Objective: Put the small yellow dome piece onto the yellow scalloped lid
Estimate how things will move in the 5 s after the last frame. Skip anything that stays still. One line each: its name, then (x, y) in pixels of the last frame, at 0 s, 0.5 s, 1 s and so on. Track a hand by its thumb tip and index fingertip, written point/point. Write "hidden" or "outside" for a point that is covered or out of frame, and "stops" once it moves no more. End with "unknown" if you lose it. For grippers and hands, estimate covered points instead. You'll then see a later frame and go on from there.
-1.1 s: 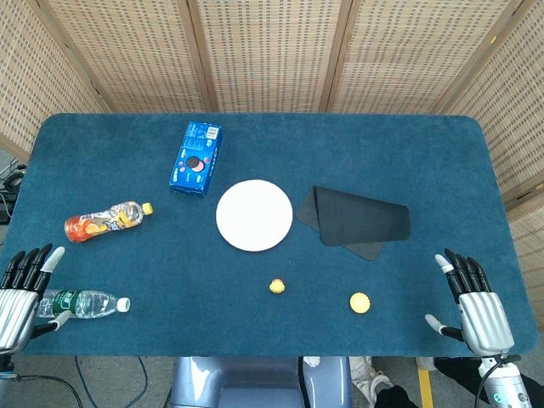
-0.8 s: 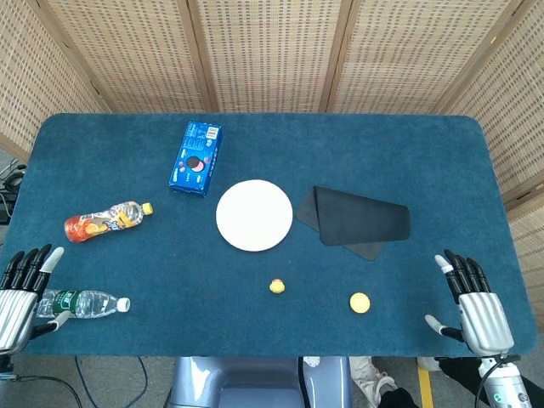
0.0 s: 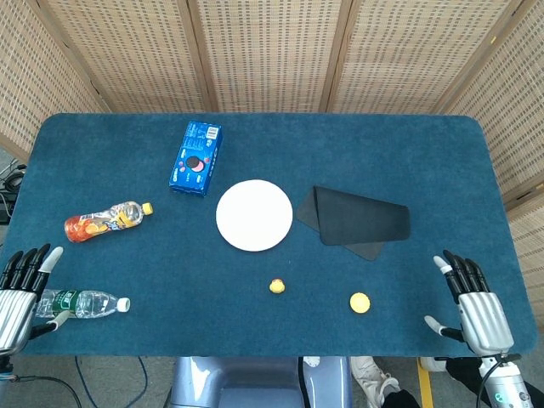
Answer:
small yellow dome piece: (277, 286) (277, 286) (277, 286) (277, 286) (277, 286) (277, 286) (277, 286) (277, 286) (281, 292) (286, 286) (318, 281)
right robot hand: (426, 318)/(435, 258) (387, 308)/(383, 259) (330, 302)/(318, 268) (299, 300)/(286, 271) (280, 296)/(269, 271) (273, 298)/(262, 274) (276, 299)/(267, 274) (279, 300)/(271, 280) (280, 299)/(276, 285) (286, 294)/(282, 280) (317, 289)/(315, 274)

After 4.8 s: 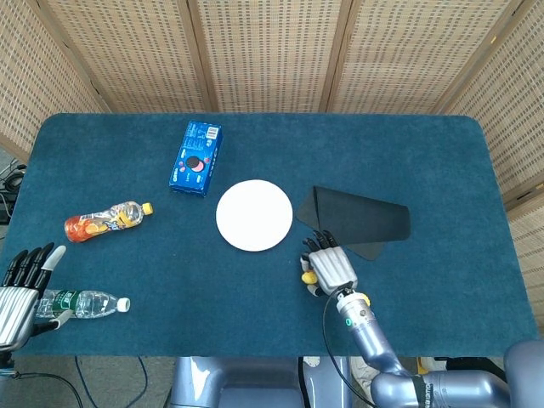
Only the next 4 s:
small yellow dome piece: (309, 278) (335, 287) (349, 293) (355, 296) (358, 301) stops
left robot hand: (71, 311)/(64, 247) (71, 310)/(64, 247) (71, 310)/(64, 246) (70, 310)/(62, 245) (68, 309)/(58, 244) (68, 309)/(58, 244) (65, 308)/(54, 243) (61, 307)/(48, 243) (59, 307)/(44, 242)
right robot hand: (309, 286)/(306, 271) (334, 294)/(331, 280) (348, 301)/(345, 286) (353, 305)/(351, 289) (357, 311)/(354, 294) (357, 313)/(354, 293) (371, 304)/(368, 271) (404, 302)/(409, 252) (432, 305)/(445, 247)

